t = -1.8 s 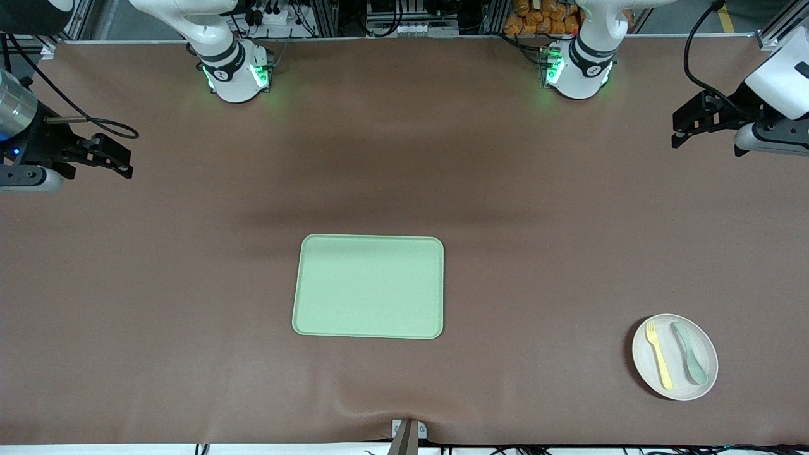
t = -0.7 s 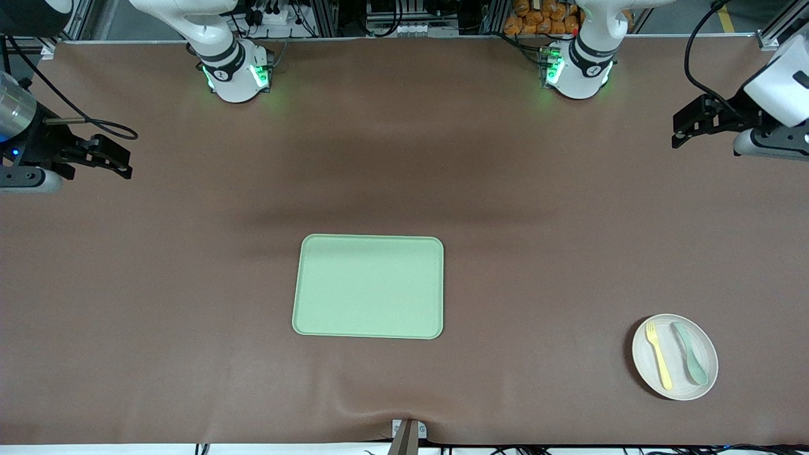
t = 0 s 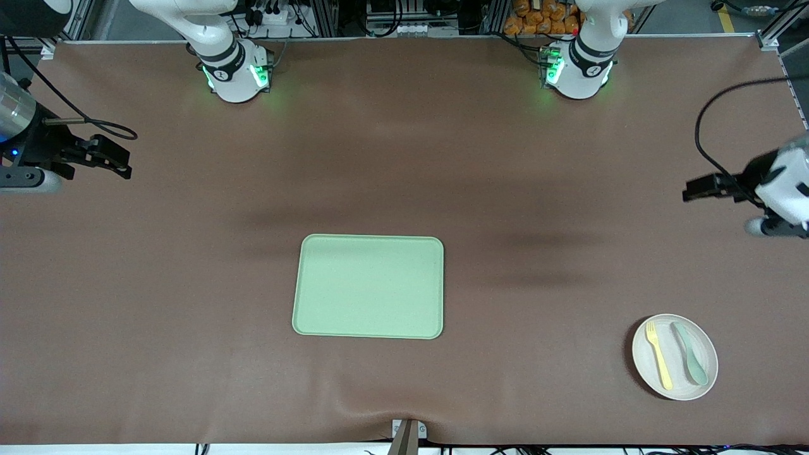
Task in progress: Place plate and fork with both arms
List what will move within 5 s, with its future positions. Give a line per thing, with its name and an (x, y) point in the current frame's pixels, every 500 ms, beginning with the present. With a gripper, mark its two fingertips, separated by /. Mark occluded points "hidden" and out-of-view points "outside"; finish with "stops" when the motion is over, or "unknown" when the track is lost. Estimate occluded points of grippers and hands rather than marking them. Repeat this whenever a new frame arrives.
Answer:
round beige plate: (675, 356) (675, 356) (675, 356) (675, 356) (675, 356) (675, 356) (677, 348) (672, 353) (666, 352) (627, 340) (588, 328)
yellow fork: (659, 355) (659, 355) (659, 355) (659, 355) (659, 355) (659, 355) (662, 342) (660, 346) (646, 349) (608, 336) (569, 324)
pale green spoon: (690, 354) (690, 354) (690, 354) (690, 354) (690, 354) (690, 354) (691, 351) (689, 356) (685, 355) (647, 342) (608, 329)
robot's left gripper: (687, 200)/(734, 200) (718, 271)/(756, 265) (721, 318)/(756, 308) (710, 333)/(743, 324) (705, 339)/(736, 330) (699, 342)/(730, 334) (703, 345)/(715, 341) (710, 350)/(712, 350) (710, 347)/(712, 347) (704, 331)/(706, 330) (645, 320)/(646, 319)

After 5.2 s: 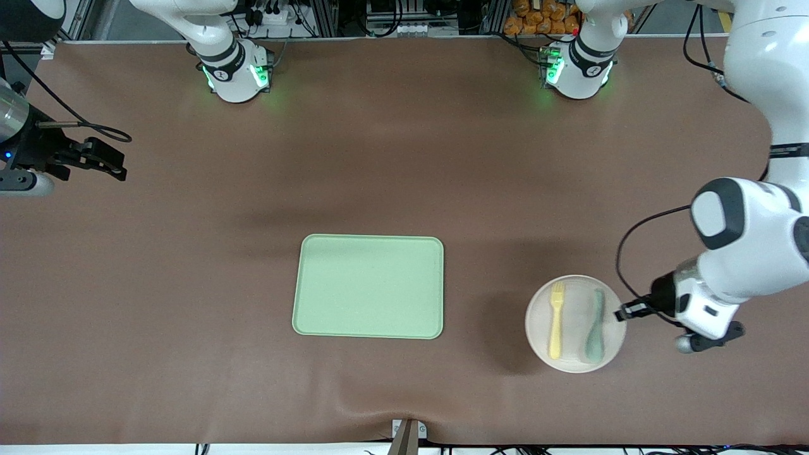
round beige plate: (575, 324) (491, 298) (441, 287) (408, 282) (385, 280) (383, 283) stops
yellow fork: (556, 320) (474, 295) (425, 284) (394, 281) (372, 279) (370, 283) stops
pale green spoon: (595, 325) (510, 300) (459, 289) (425, 285) (401, 283) (399, 286) stops
robot's left gripper: (618, 317)/(620, 316) (524, 292)/(526, 291) (461, 274)/(463, 273) (426, 271)/(427, 270) (421, 276)/(423, 275) (419, 277)/(420, 277) (412, 275)/(414, 275) (408, 287)/(426, 282) (448, 293)/(484, 282) (530, 301)/(568, 286) (637, 295)/(678, 279)
robot's right gripper: (71, 175)/(123, 176) (68, 175)/(117, 176) (69, 175)/(118, 176) (69, 176)/(118, 177) (70, 176)/(119, 176) (79, 176)/(128, 176) (93, 182)/(142, 180) (130, 201)/(178, 197) (168, 222)/(216, 216) (225, 247)/(272, 242) (287, 273)/(329, 270)

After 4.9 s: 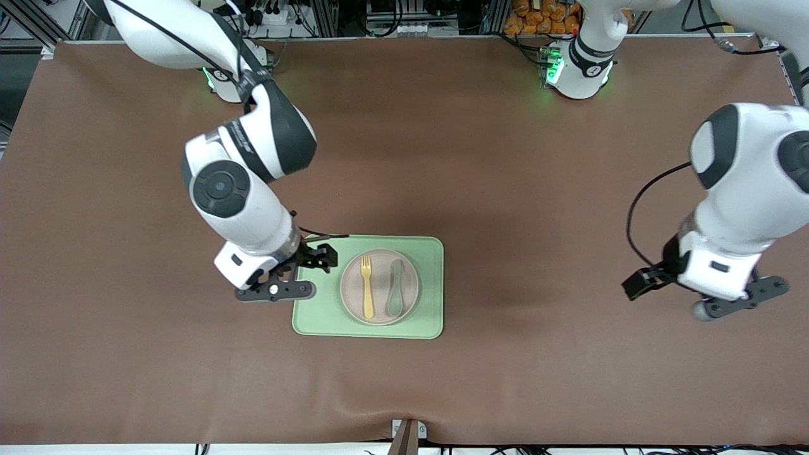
yellow fork: (368, 287) (368, 287) (368, 287) (368, 287) (368, 287) (368, 287) (368, 287) (368, 287) (368, 288) (365, 285) (346, 294)
robot's left gripper: (627, 296)/(669, 280) (661, 266)/(707, 253) (672, 208)/(725, 201) (685, 145)/(742, 145) (670, 140)/(724, 142) (664, 137)/(720, 142) (659, 139)/(714, 144) (658, 138)/(713, 144) (645, 154)/(697, 154) (635, 163)/(686, 165) (645, 167)/(697, 167)
robot's right gripper: (282, 271)/(325, 268) (311, 286)/(350, 283) (330, 284)/(363, 280) (343, 287)/(372, 284) (347, 289)/(371, 288) (351, 291)/(373, 290) (354, 291)/(371, 290) (356, 290)/(372, 289) (364, 292)/(370, 292) (360, 292)/(367, 292) (339, 302)/(345, 302)

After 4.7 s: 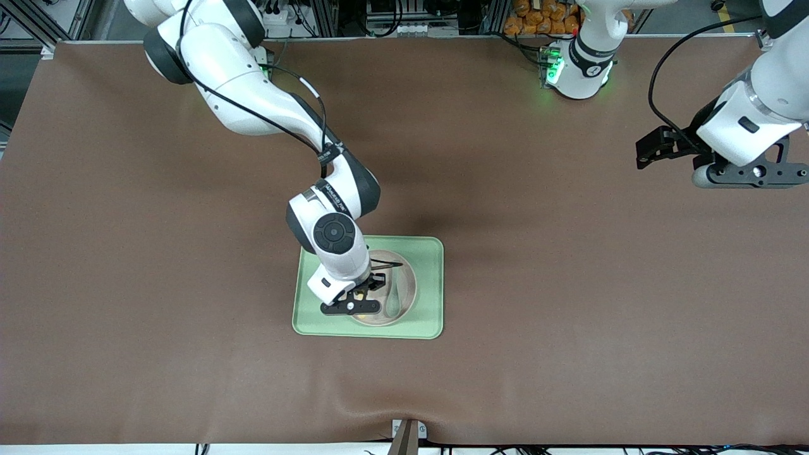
yellow fork: (363, 284) (332, 302) (322, 303) (321, 297) (320, 290) stops
robot's left gripper: (641, 164)/(692, 165) (644, 170)/(695, 170) (650, 175)/(703, 175) (661, 171)/(715, 174) (679, 158)/(733, 164) (677, 157)/(732, 163) (684, 156)/(740, 162) (683, 158)/(738, 164) (679, 159)/(734, 163) stops
robot's right gripper: (356, 292)/(363, 291) (325, 308)/(331, 308) (307, 304)/(313, 303) (316, 294)/(322, 294) (310, 294)/(325, 294) (268, 288)/(305, 291) (162, 267)/(205, 268) (104, 224)/(149, 226) (81, 177)/(130, 178) (68, 195)/(119, 197) (66, 194)/(117, 196)

